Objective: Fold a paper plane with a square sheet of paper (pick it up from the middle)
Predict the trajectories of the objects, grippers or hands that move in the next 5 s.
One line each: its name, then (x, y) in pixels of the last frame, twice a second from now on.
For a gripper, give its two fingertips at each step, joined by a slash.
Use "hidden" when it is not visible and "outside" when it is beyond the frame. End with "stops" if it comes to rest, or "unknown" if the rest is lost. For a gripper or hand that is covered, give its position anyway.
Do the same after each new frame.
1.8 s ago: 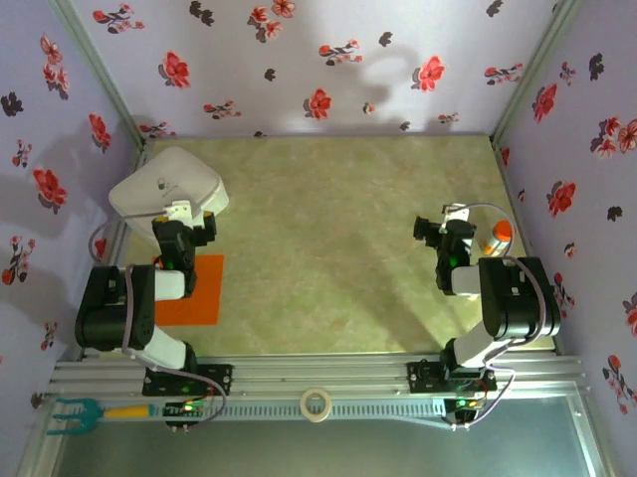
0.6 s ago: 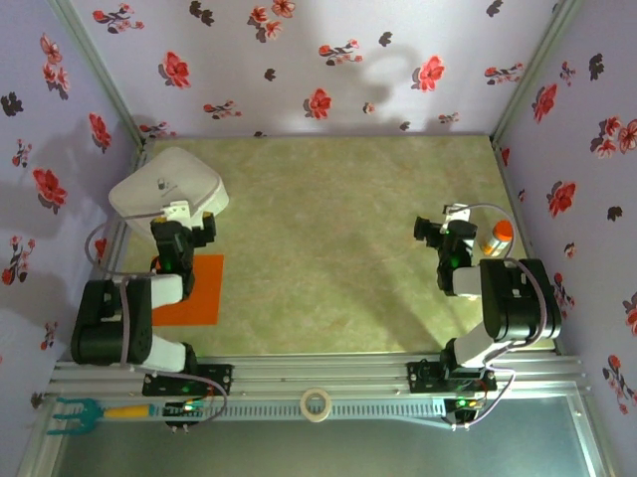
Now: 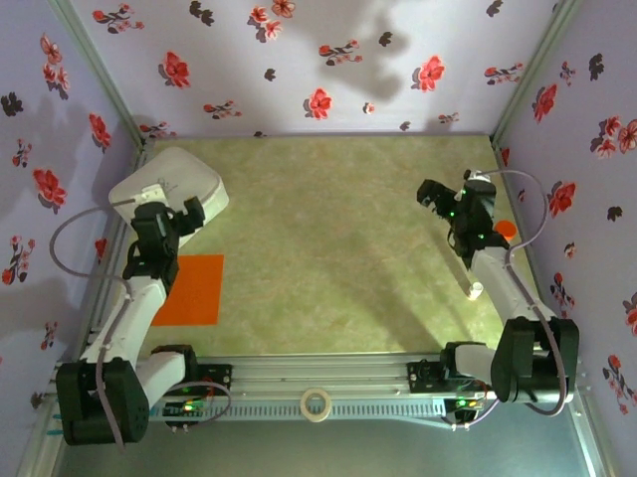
orange square paper sheet: (184, 289) (184, 289) (184, 289) (212, 280) (246, 269) (269, 265) (279, 267) (288, 269) (295, 271) stops
robot's left gripper: (153, 213)/(189, 201) (183, 268)/(209, 245) (192, 292)/(216, 267) (220, 288)/(242, 265) (278, 272)/(304, 253) (252, 256)/(281, 247) (257, 265)/(285, 256) (289, 274)/(316, 261) (282, 255)/(315, 248) (283, 260)/(315, 257) (285, 262)/(316, 262)
robot's right gripper: (428, 187)/(457, 202) (368, 217)/(390, 232) (359, 225)/(380, 240) (360, 224)/(381, 239) (377, 223)/(400, 240) (367, 226)/(388, 242) (366, 227)/(386, 244) (385, 227)/(409, 247) (378, 228)/(399, 250) (373, 233)/(394, 253) (373, 233)/(394, 253)

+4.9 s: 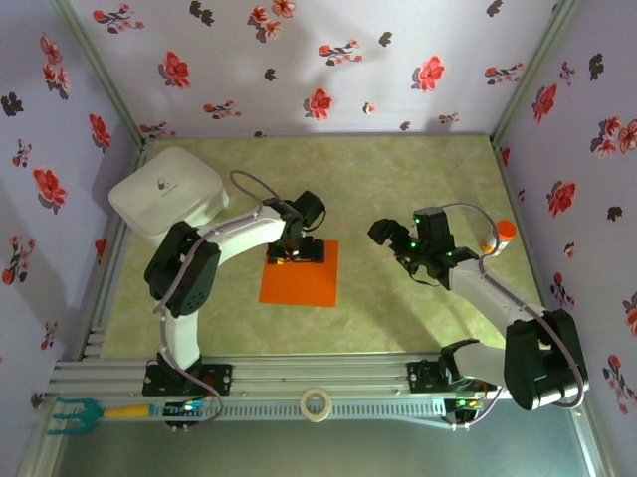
orange square paper sheet: (300, 272) (300, 272) (300, 272) (300, 272) (300, 272) (304, 271) (323, 258) (342, 248) (343, 261) (341, 265) (336, 265)
robot's left gripper: (284, 262)/(315, 261) (285, 265)/(317, 267) (284, 267)/(317, 270) (285, 268)/(317, 271) (286, 268)/(317, 271) (296, 268)/(314, 269) (315, 252)/(330, 251) (334, 246)/(345, 241) (333, 262)/(343, 256) (328, 266)/(339, 261) (319, 263)/(335, 258)
robot's right gripper: (373, 233)/(394, 253) (373, 233)/(394, 253) (371, 235)/(393, 255) (371, 236)/(393, 256) (371, 236)/(393, 256) (384, 227)/(405, 248) (391, 234)/(412, 255) (387, 233)/(406, 254) (377, 237)/(394, 257) (373, 238)/(390, 258) (366, 240)/(380, 257)

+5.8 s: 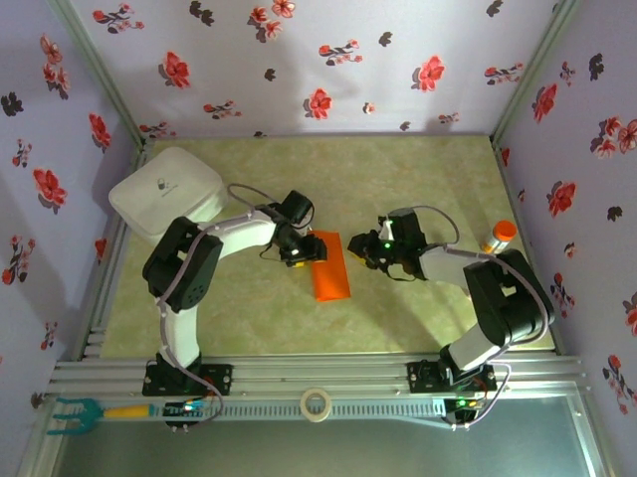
robot's right gripper: (347, 248)/(352, 254) (338, 254)/(339, 255) (338, 264)/(339, 265) (338, 267)/(339, 268) (338, 267)/(339, 267) (337, 264)/(340, 267) (371, 245)/(376, 250) (371, 252)/(375, 257) (369, 253)/(374, 257) stops

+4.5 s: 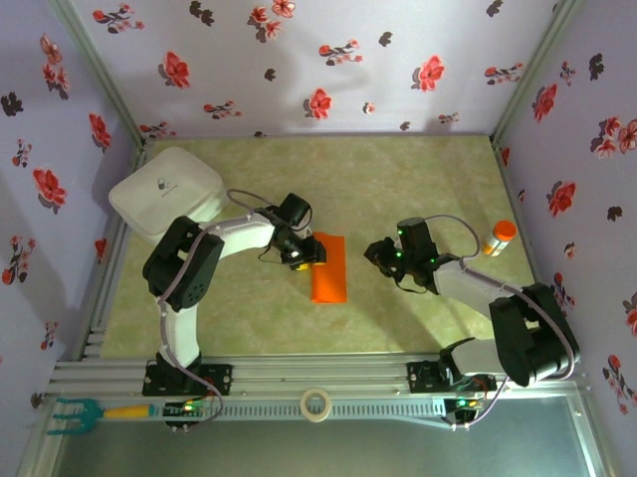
robot's left gripper: (311, 267)/(323, 263) (311, 267)/(323, 264) (311, 267)/(323, 263) (311, 267)/(323, 264) (311, 267)/(323, 264) (311, 267)/(323, 263) (310, 249)/(323, 245) (319, 244)/(323, 242) (328, 248)/(328, 248) (327, 256)/(327, 256) (321, 263)/(321, 263)
robot's right gripper: (367, 254)/(372, 259) (366, 256)/(370, 261) (365, 255)/(369, 260) (346, 258)/(347, 258) (336, 261)/(337, 262) stops

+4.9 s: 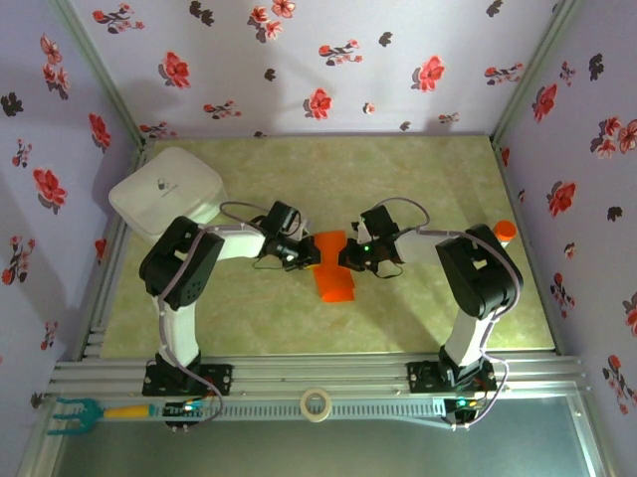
robot's left gripper: (321, 263)/(321, 263) (319, 256)/(320, 256) (318, 254)/(318, 254) (318, 242)/(319, 242) (318, 246)/(319, 246) (320, 242)/(321, 242) (318, 242)/(318, 242) (314, 234)/(315, 234) (309, 223)/(309, 222) (326, 252)/(327, 252) (319, 269)/(319, 269)

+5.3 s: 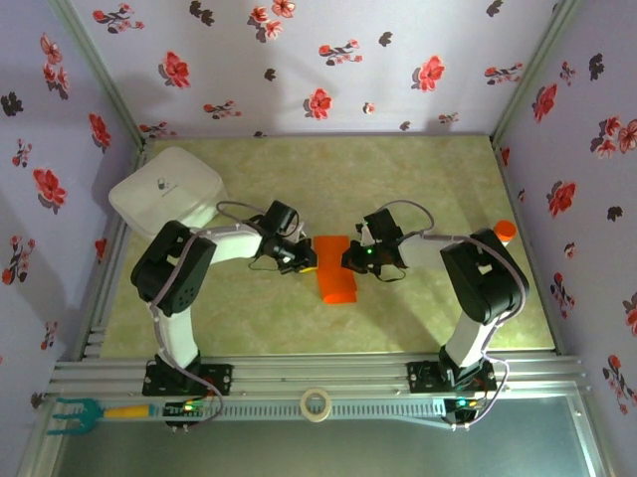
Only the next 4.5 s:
robot's left gripper: (317, 268)/(318, 268) (330, 273)/(330, 272) (323, 277)/(323, 277) (330, 277)/(331, 277) (325, 287)/(326, 287) (330, 291)/(330, 291) (327, 297)/(327, 297) (321, 305)/(321, 304) (326, 272)/(326, 272) (325, 275)/(326, 275)

